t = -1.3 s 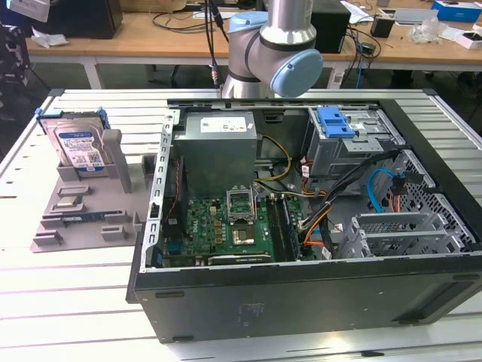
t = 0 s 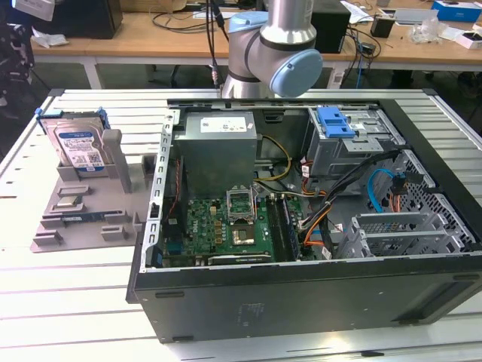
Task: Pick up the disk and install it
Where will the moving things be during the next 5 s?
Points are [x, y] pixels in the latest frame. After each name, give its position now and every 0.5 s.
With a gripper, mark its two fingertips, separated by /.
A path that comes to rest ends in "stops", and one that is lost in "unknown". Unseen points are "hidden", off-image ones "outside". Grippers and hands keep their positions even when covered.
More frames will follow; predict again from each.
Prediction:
gripper: [32, 103]/[18, 118] [39, 99]/[26, 114] [44, 97]/[30, 111] [48, 95]/[35, 109] [53, 93]/[40, 106] [58, 90]/[45, 104] [78, 83]/[67, 95] [74, 85]/[63, 98] [72, 86]/[62, 99] [71, 87]/[63, 100] [67, 89]/[59, 102]

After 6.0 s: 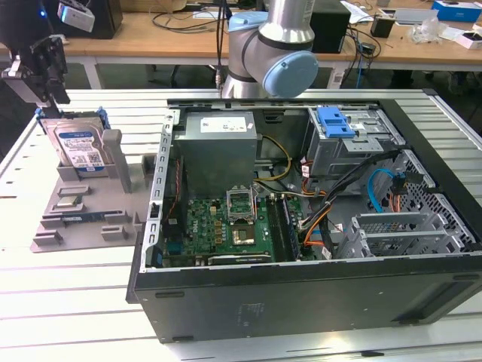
gripper: [64, 105]/[56, 118] [63, 109]/[56, 122] [64, 111]/[57, 124] [67, 116]/[60, 129] [69, 121]/[62, 134] [69, 123]/[64, 137] [72, 129]/[67, 143] [72, 129]/[67, 142] stops

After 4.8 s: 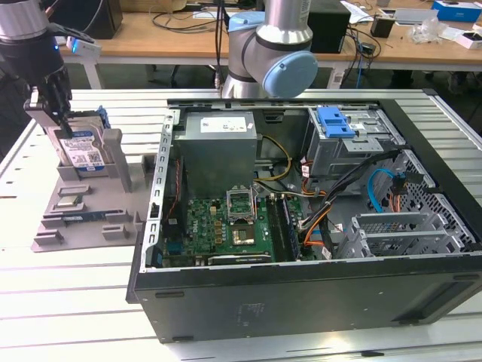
hard disk in blue caddy: [78, 143] [78, 143] [78, 143] [78, 142] [77, 137] [75, 132] [74, 127] [72, 121] [69, 116] [67, 110] [65, 105]
gripper: [70, 129]/[67, 139] [70, 129]/[67, 138] [70, 129]/[67, 138] [70, 128]/[67, 137] [68, 124]/[65, 133] [66, 118]/[62, 127] [63, 112]/[59, 121] [60, 105]/[56, 114] [57, 98]/[53, 107] [55, 93]/[51, 102] [53, 88]/[48, 97]

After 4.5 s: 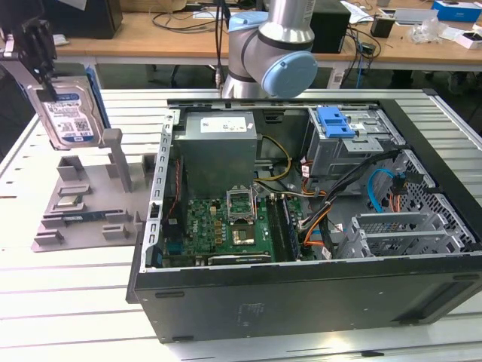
hard disk in blue caddy: [67, 110] [65, 105] [63, 99] [61, 94] [59, 88] [56, 80] [53, 71] [50, 62] [48, 54] [45, 47] [43, 39]
gripper: [55, 93]/[51, 102] [53, 88]/[48, 97] [50, 82]/[46, 91] [47, 75]/[42, 83] [45, 70]/[40, 78] [42, 64]/[37, 73] [37, 53]/[31, 61] [33, 43]/[27, 51] [27, 30]/[21, 38] [20, 15]/[14, 22] [15, 3]/[8, 9]

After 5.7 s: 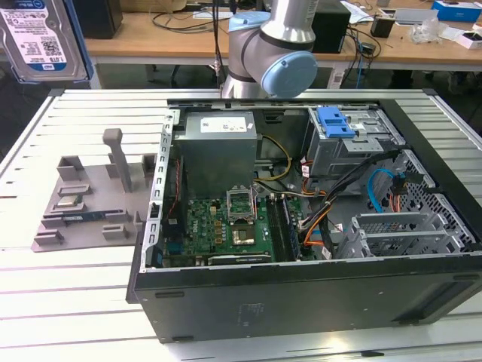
hard disk in blue caddy: [39, 29] [59, 29] [79, 29] [95, 29] [110, 29] [126, 29] [140, 29] [150, 29] [164, 29] [176, 29] [187, 29]
gripper: [16, 2]/[9, 9] [35, 2]/[28, 9] [65, 3]/[60, 10] [83, 3]/[79, 10] [96, 3]/[92, 10] [113, 4]/[110, 10] [130, 4]/[128, 11] [139, 4]/[137, 11] [146, 4]/[145, 11] [166, 5]/[166, 11] [175, 5]/[175, 12]

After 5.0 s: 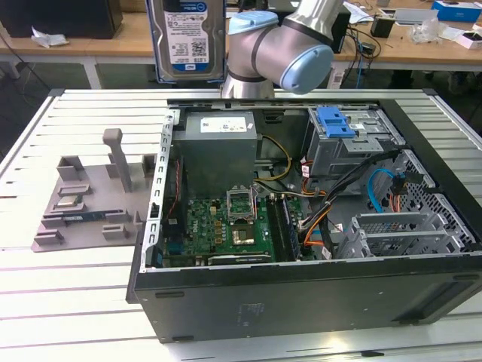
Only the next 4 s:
hard disk in blue caddy: [187, 29] [198, 29] [209, 29] [220, 29] [227, 31] [229, 34] [231, 37] [233, 42] [233, 47]
gripper: [175, 5]/[175, 12] [188, 5]/[189, 12] [200, 5]/[201, 12] [212, 6]/[214, 12] [218, 6]/[220, 13] [221, 8]/[223, 15] [222, 13]/[224, 20] [223, 17]/[225, 25] [223, 21]/[226, 29]

